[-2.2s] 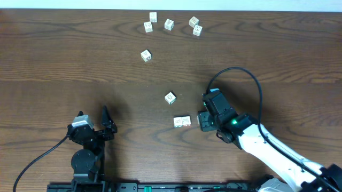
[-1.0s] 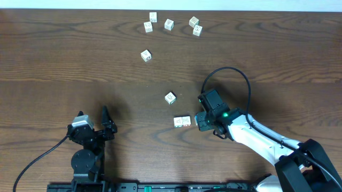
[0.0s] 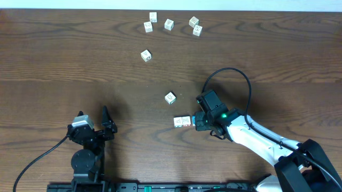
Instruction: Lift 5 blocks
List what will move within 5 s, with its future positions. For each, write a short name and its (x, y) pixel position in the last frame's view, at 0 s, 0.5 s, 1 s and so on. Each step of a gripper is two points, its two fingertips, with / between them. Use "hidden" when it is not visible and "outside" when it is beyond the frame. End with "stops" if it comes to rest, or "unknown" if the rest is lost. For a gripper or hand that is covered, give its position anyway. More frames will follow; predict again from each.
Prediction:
white picture block: (170, 98) (170, 98) (170, 98) (170, 98) (170, 98) hidden hidden hidden (208, 86) hidden hidden
robot's right gripper: (202, 119)/(202, 119) (200, 117)/(200, 117) (200, 120)/(200, 120) (197, 106)/(212, 104) (174, 98)/(191, 89) (163, 103)/(176, 91) (166, 101)/(173, 94) (168, 96)/(171, 93) (204, 88)/(209, 86) (209, 121)/(214, 120) (204, 119)/(209, 119)

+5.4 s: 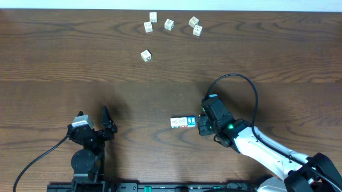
robot's right gripper: (201, 121)/(206, 120) (199, 122)/(206, 121) (198, 124)/(209, 123) (198, 122)/(209, 121) (206, 111)/(212, 111) (214, 117)/(214, 117) (211, 121)/(211, 121) (209, 122)/(209, 122) (208, 121)/(208, 121) (206, 120)/(206, 120) (204, 118)/(204, 118)

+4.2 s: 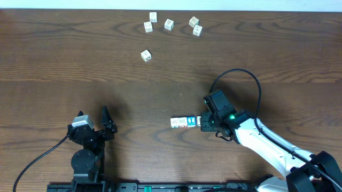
robot's right gripper: (207, 120)/(207, 120) (205, 119)/(205, 119) (205, 118)/(205, 118) (208, 119)/(208, 119) (205, 118)/(205, 118) (206, 118)/(206, 118) (195, 80)/(213, 77) (167, 59)/(186, 50) (148, 60)/(163, 44) (139, 60)/(150, 45) (140, 59)/(150, 46)

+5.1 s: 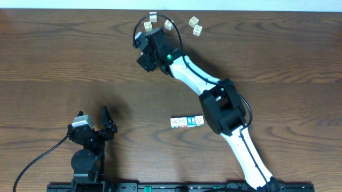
white block with yellow face: (146, 55) (146, 55) hidden hidden (151, 51) (153, 53) hidden (153, 53) hidden (151, 53) (151, 53)
robot's right gripper: (140, 60)/(151, 48) (142, 58)/(150, 50) (141, 55)/(148, 48) (145, 54)/(148, 50) (148, 37)/(148, 37) (142, 30)/(155, 20) (145, 52)/(157, 43) (151, 55)/(159, 47) (152, 56)/(160, 48) (150, 61)/(156, 54) (149, 58)/(155, 51)

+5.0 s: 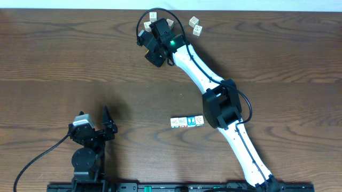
white block with yellow face: (151, 53) hidden hidden (168, 21) hidden (279, 71) hidden (255, 126) hidden hidden hidden
robot's right gripper: (149, 58)/(155, 51) (150, 55)/(153, 51) (149, 56)/(152, 52) (158, 28)/(163, 23) (231, 38)/(238, 34) (280, 69)/(290, 67) (254, 102)/(261, 101) (250, 124)/(256, 125) (218, 113)/(224, 113) (211, 117)/(216, 117) (210, 117)/(215, 117)

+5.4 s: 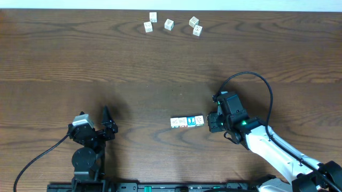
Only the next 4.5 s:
robot's left gripper: (82, 115)/(104, 110) (82, 115)/(104, 110) (82, 115)/(104, 110) (82, 116)/(105, 112) (100, 109)/(121, 108) (136, 109)/(137, 109) (153, 117)/(154, 117) (156, 119)/(157, 119) (160, 118)/(160, 118) (160, 118)/(160, 118)
robot's right gripper: (209, 118)/(215, 117) (208, 118)/(216, 117) (208, 112)/(211, 112) (227, 101)/(227, 101) (237, 112)/(237, 112) (232, 120)/(232, 120) (242, 116)/(242, 116) (227, 119)/(227, 119) (223, 118)/(223, 118) (216, 116)/(216, 116)

